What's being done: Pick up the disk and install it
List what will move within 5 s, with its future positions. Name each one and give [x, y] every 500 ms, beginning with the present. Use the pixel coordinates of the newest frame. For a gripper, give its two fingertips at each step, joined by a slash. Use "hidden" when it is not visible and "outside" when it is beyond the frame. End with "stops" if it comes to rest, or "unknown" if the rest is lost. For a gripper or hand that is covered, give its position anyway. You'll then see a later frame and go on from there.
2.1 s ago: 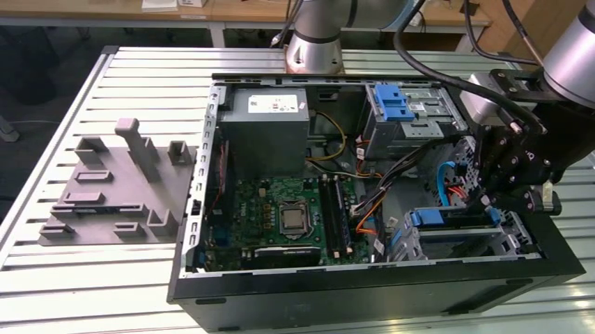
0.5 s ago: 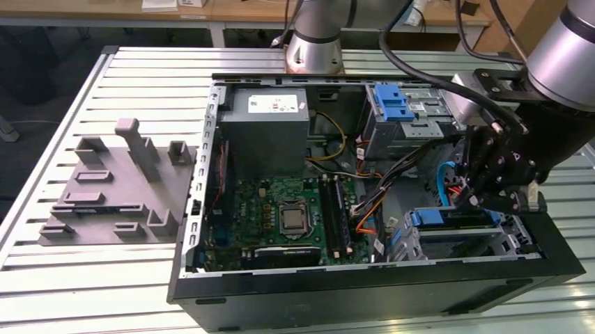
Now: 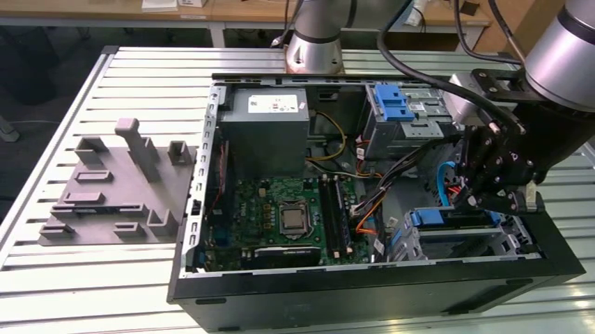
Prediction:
gripper: [463, 205]/[463, 205] [462, 205]/[463, 205] [462, 205]/[463, 205] [464, 203]/[464, 204] [469, 198]/[469, 198] [474, 190]/[474, 191] [476, 182]/[476, 182] [473, 175]/[473, 175] [465, 166]/[465, 166] [463, 162]/[463, 162] [458, 159]/[460, 163]

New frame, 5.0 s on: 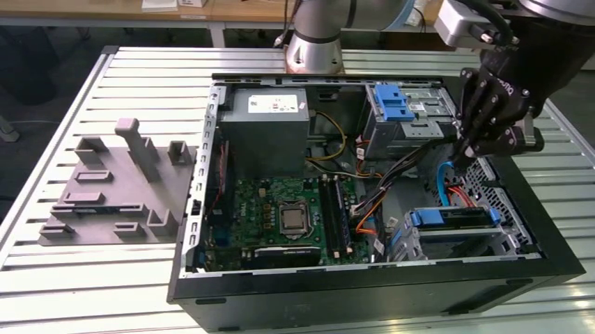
gripper: [458, 159]/[460, 163] [455, 161]/[457, 165] [453, 165]/[455, 169] [453, 166]/[455, 171] [454, 169]/[456, 174] [454, 174]/[456, 178] [454, 179]/[457, 184] [454, 185]/[457, 189] [455, 189]/[457, 193] stops

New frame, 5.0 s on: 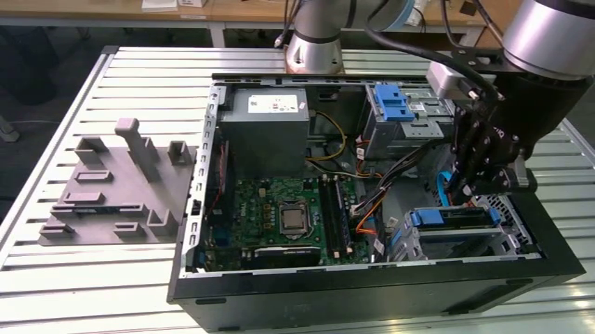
gripper: [456, 192]/[458, 197] [455, 192]/[459, 201] [454, 194]/[459, 203] [455, 195]/[459, 204] [455, 196]/[459, 205] [455, 197]/[459, 207] [454, 198]/[459, 208] stops

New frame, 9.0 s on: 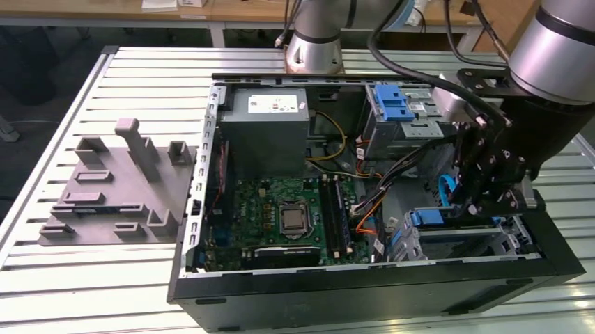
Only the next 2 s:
gripper: [458, 202]/[465, 216] [460, 199]/[467, 214] [462, 197]/[469, 211] [465, 202]/[466, 206] [465, 203]/[466, 204]

